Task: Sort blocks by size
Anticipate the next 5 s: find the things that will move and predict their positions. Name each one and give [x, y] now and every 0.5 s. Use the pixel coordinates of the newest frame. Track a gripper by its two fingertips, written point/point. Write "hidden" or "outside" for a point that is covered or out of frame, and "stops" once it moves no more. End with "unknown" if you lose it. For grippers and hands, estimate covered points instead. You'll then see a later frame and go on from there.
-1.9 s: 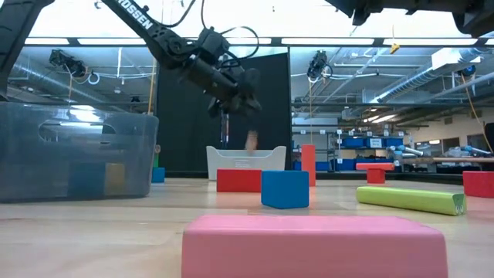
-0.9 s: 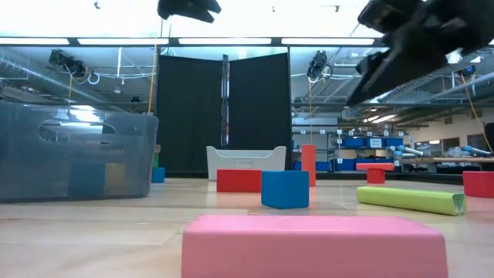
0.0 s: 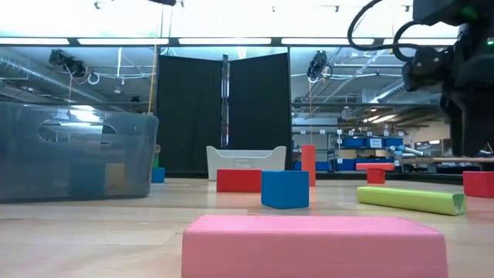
red cube: [480, 184] [480, 184] [480, 184] [439, 159] [313, 89] [184, 70] [110, 134] [132, 180] stops
robot's left gripper: [174, 1]/outside [173, 8]/outside [172, 8]/outside [172, 8]/outside [175, 0]/outside outside outside outside [220, 31]/[214, 3] [286, 90]/[284, 55] [287, 150]/[280, 114]
robot's right gripper: [472, 156]/[461, 156] outside/[458, 163] outside/[461, 180] [487, 194]/[471, 191] [307, 83]/[305, 92] [167, 59]/[172, 69] [111, 80]/[128, 97] [226, 50]/[231, 66] [298, 16]/[302, 30] outside/[316, 6] outside/[316, 4]

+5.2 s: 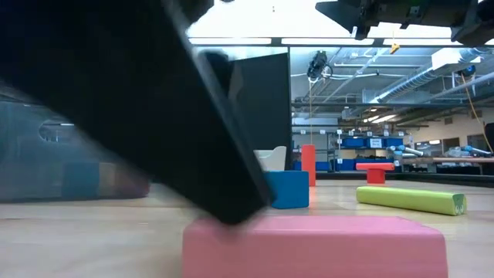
long pink block: [314, 250] [324, 241] [338, 164] [333, 70] [308, 88] hidden hidden hidden hidden hidden hidden
blue cube: [285, 189] [285, 189] [285, 189] [285, 189] [285, 189] [285, 189] [285, 189] [285, 189] [285, 189] [283, 188] [175, 74]
robot's left gripper: [269, 198]/[248, 208] [255, 265]/outside [265, 249]/[264, 270] [312, 42]/[317, 36] [282, 106]/[286, 105] [244, 144]/[249, 143] [248, 122]/[260, 117] [234, 21]/[239, 9] outside outside outside
robot's right gripper: outside/[316, 5] outside/[316, 7] outside/[316, 8] outside/[318, 3] [323, 4]/[326, 14] [326, 50]/[330, 55] [327, 43]/[324, 55] [309, 103]/[283, 111] [310, 179]/[276, 174] [281, 200]/[267, 193] [167, 75]/[170, 80]

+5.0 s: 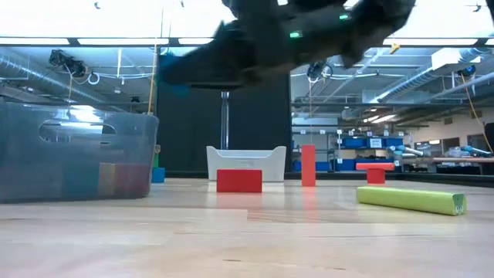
blue cube: [175, 74] [107, 90] [97, 155] [93, 181] stops
robot's left gripper: outside outside [145, 11]/outside [8, 37]/outside outside outside outside outside outside outside outside
robot's right gripper: [167, 75]/[170, 80] [97, 86]/[109, 91] [185, 59]/[194, 70] [270, 45]/[274, 54] [273, 48]/[277, 55] [273, 33]/[277, 43] [274, 30]/[277, 40] [273, 32]/[277, 41] stops

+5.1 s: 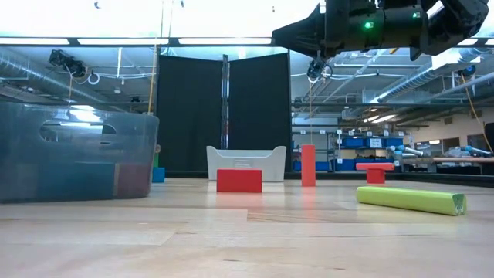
red oblong block: hidden hidden hidden hidden [191, 64] [246, 102] [246, 151] hidden hidden hidden hidden
robot's left gripper: outside outside outside outside [187, 58]/[192, 58] [246, 99]/[250, 97] [241, 125]/[253, 120] [215, 83]/[229, 75] [176, 98]/[189, 88] [172, 102]/[185, 93] [184, 84]/[194, 71]
robot's right gripper: [274, 35]/[277, 41] [274, 35]/[277, 41] [274, 35]/[277, 41] [274, 34]/[277, 40] [286, 2]/[288, 11] outside outside [316, 49]/[319, 49] [342, 114]/[340, 115] [440, 151]/[434, 156] outside

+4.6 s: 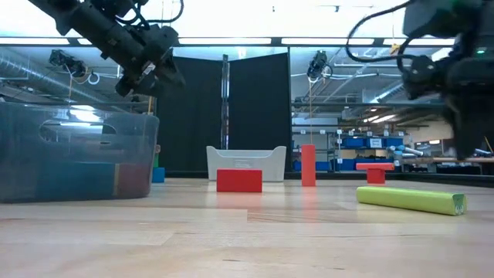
green cube: hidden hidden hidden hidden hidden hidden hidden [378, 120] [182, 62] hidden hidden
robot's left gripper: [175, 99]/[187, 88] [185, 82]/[195, 69] [186, 78]/[195, 65] [189, 72]/[198, 60] [189, 73]/[197, 61] [189, 74]/[197, 61] [189, 76]/[197, 65] [190, 74]/[199, 61] [181, 61]/[191, 48] [171, 81]/[183, 70] [221, 103]/[225, 94]
robot's right gripper: [467, 156]/[462, 160] [492, 148]/outside outside outside outside outside outside [359, 124]/[371, 129] [147, 62]/[159, 77] [120, 75]/[147, 96] [285, 33]/[294, 52]

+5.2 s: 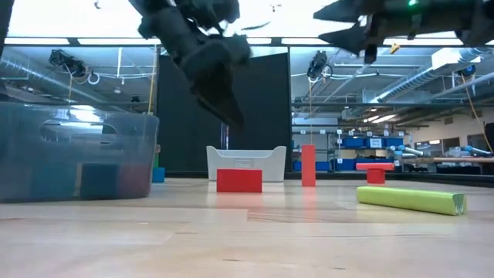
red rectangular block: [239, 181] [239, 181] [239, 177] [240, 158] [240, 138] hidden hidden hidden hidden hidden hidden
robot's left gripper: [241, 128]/[242, 123] [241, 170]/[237, 171] [239, 190]/[238, 191] [272, 132]/[274, 133] [240, 142]/[245, 141] [239, 90]/[251, 84] [198, 53]/[205, 43] [176, 69]/[182, 56] [175, 76]/[181, 64] stops
robot's right gripper: [313, 17]/[318, 38] [324, 11]/[328, 31] [325, 11]/[328, 31] [325, 15]/[328, 33] [324, 25]/[328, 41] [324, 71]/[328, 83] [312, 125]/[318, 127] [294, 125]/[307, 129] [315, 114]/[309, 117] [334, 120]/[340, 115] [300, 121]/[317, 121]

